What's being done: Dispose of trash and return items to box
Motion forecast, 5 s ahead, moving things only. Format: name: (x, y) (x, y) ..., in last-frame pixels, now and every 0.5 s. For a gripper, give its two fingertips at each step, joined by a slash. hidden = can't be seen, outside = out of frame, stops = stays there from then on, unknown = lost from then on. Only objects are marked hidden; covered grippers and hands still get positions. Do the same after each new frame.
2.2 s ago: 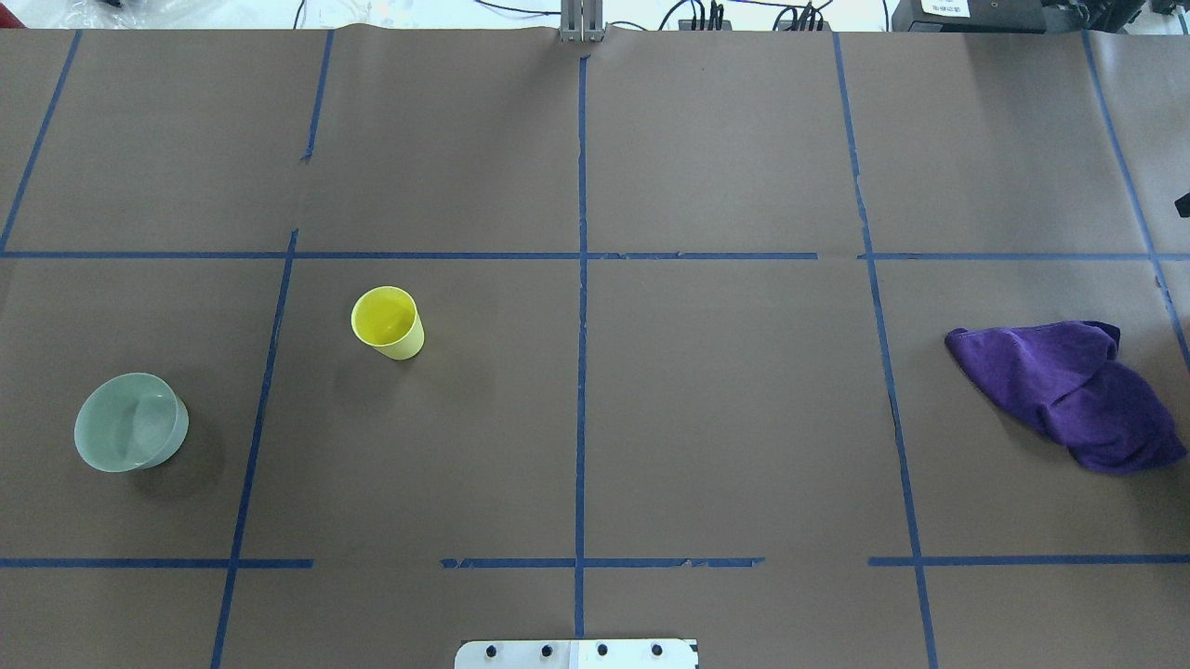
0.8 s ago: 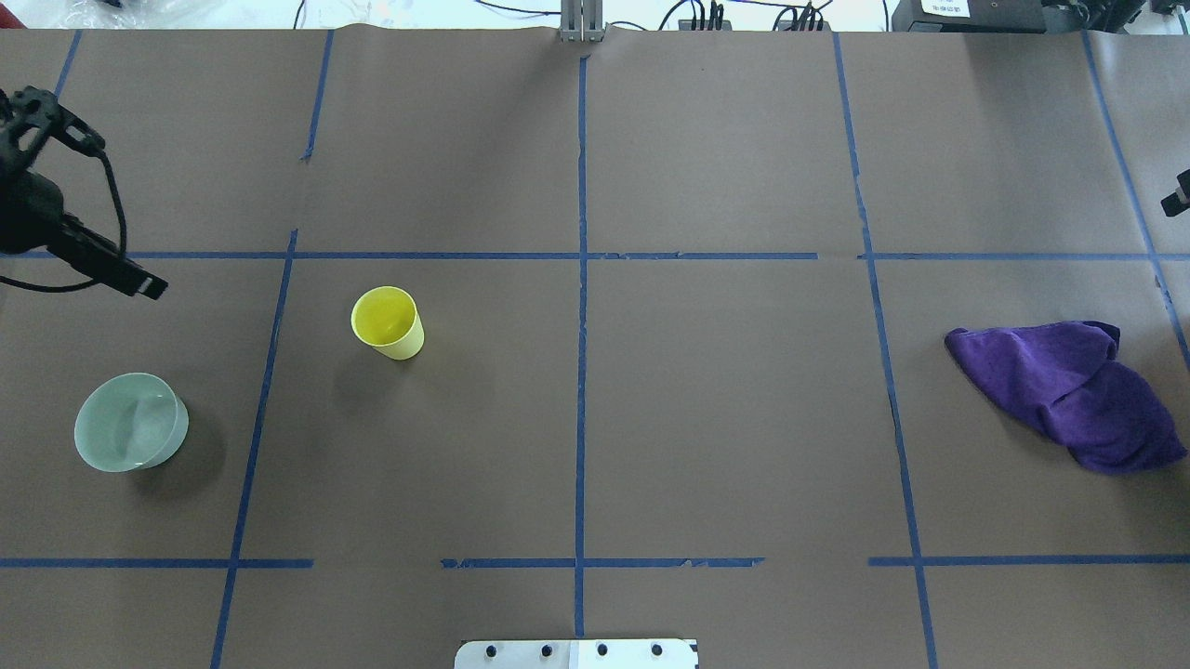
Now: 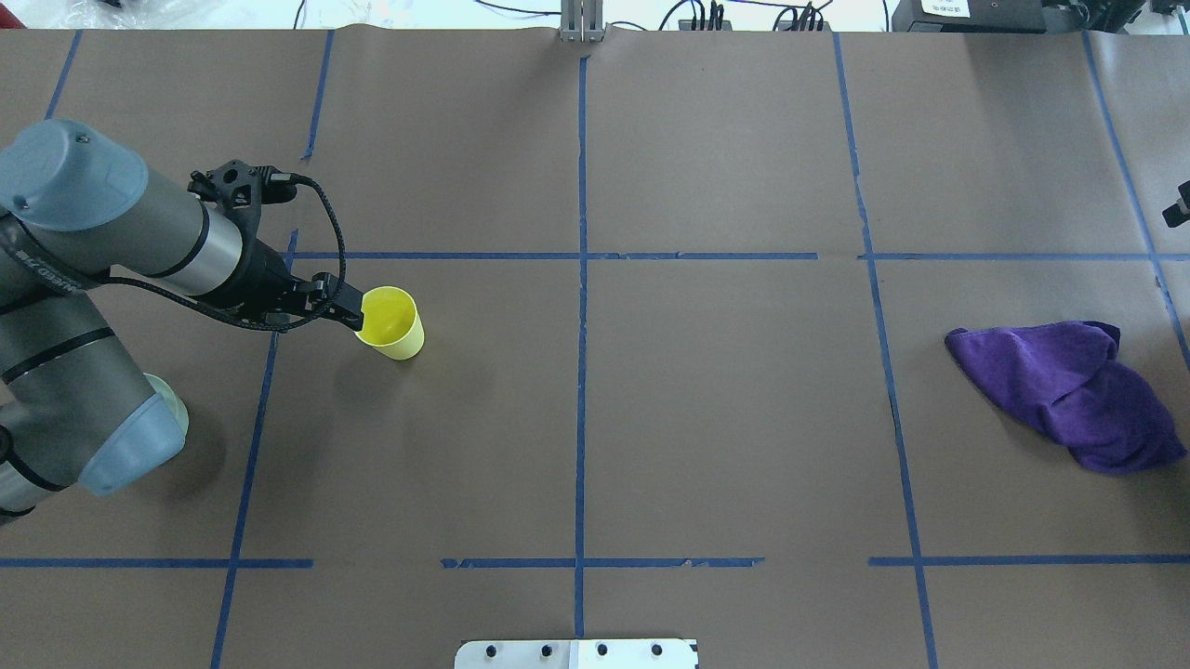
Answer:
yellow cup: (387, 323) (387, 323) (387, 324) (391, 333) (397, 336) (315, 294) (227, 249) (100, 211) hidden hidden hidden
robot's left gripper: (288, 325)/(356, 325) (306, 312)/(373, 310) (326, 335)/(390, 335) (350, 353)/(388, 353) (375, 343)/(379, 343) (399, 317)/(402, 317) (291, 217)/(295, 218) (74, 204)/(78, 206) outside outside outside
robot's right gripper: (1156, 230)/outside (1156, 232)/outside (1156, 232)/outside (1156, 233)/outside (1156, 235)/outside (1141, 239)/outside (1143, 248)/outside (1137, 257)/outside (1127, 276)/(1184, 265) (1123, 281)/(1179, 271) (1121, 283)/(1178, 273)

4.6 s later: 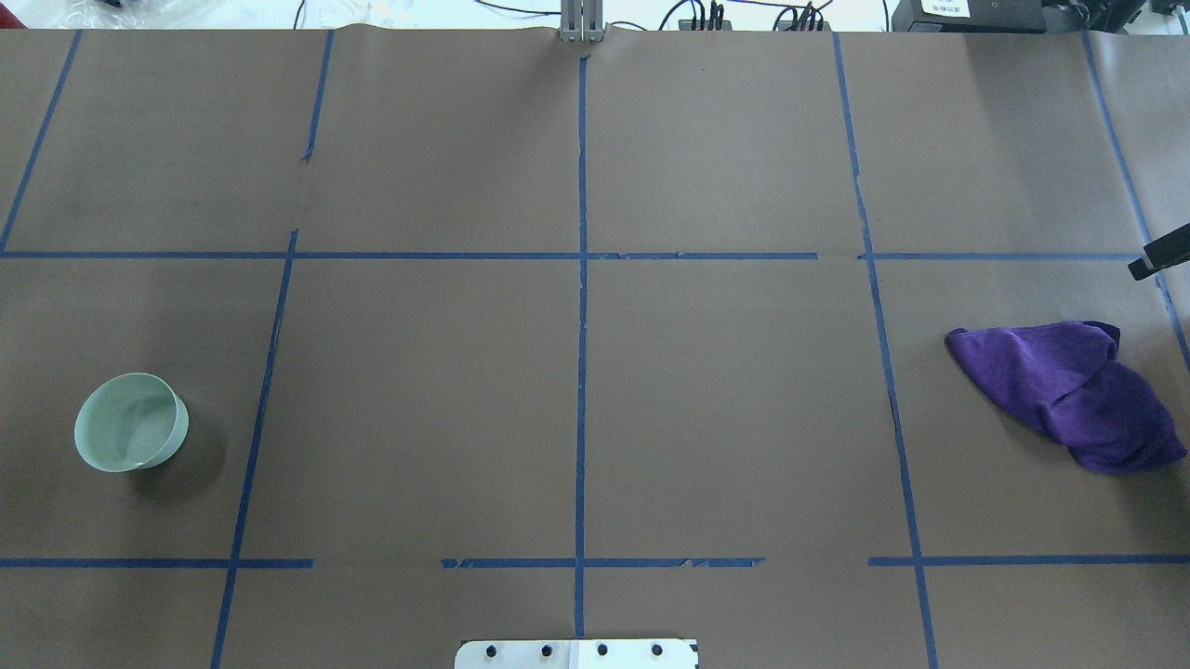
purple cloth: (1073, 390) (1073, 390) (1073, 390) (1073, 390) (1073, 390) (1073, 390) (1073, 390) (1073, 390) (1069, 390) (1093, 360) hidden
robot's right gripper: (1122, 282)/(1178, 271) (1121, 284)/(1177, 273) (1121, 284)/(1177, 274) (1112, 285)/(1168, 277) (1086, 295)/(1141, 287) (1019, 319)/(1073, 314) (1000, 391)/(1062, 391) (997, 411)/(1058, 410) (1016, 411)/(1034, 410) (1097, 360)/(1099, 361) outside

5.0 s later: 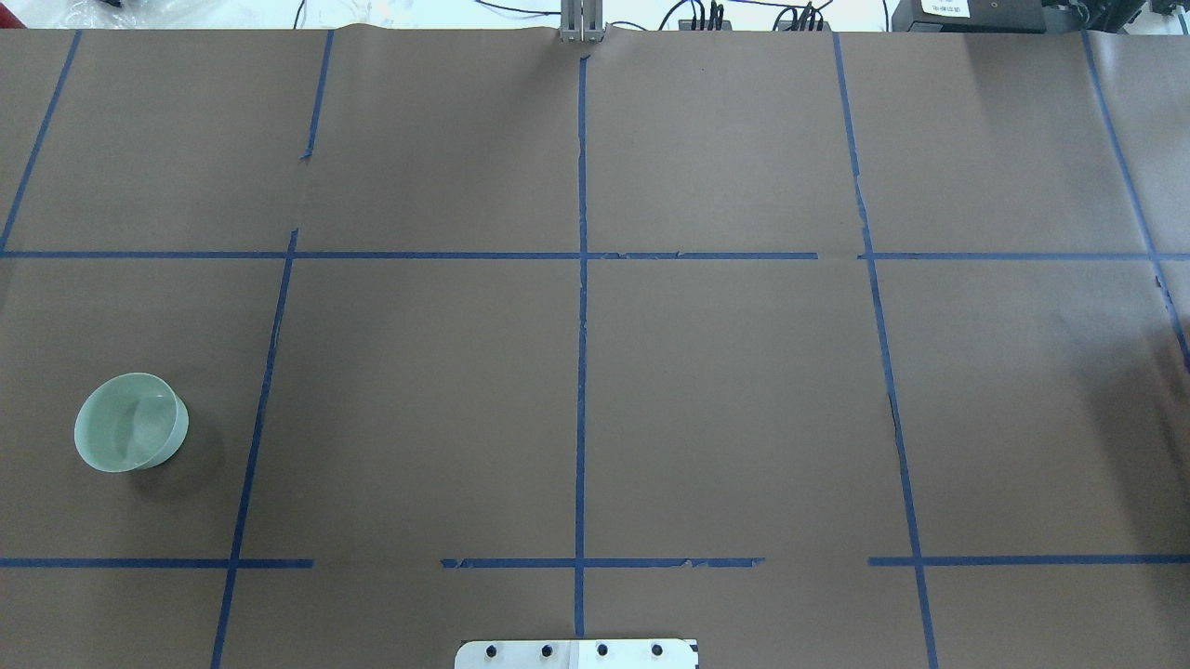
pale green bowl: (130, 422) (130, 422) (130, 422) (130, 422) (130, 422) (130, 422) (131, 413) (47, 340) hidden hidden hidden
robot's left gripper: outside outside/(60, 300) (40, 327)/(116, 327) (91, 387)/(168, 380) (122, 426)/(199, 419) (151, 425)/(218, 421) (189, 414)/(194, 414) (108, 351)/(110, 351) outside outside outside

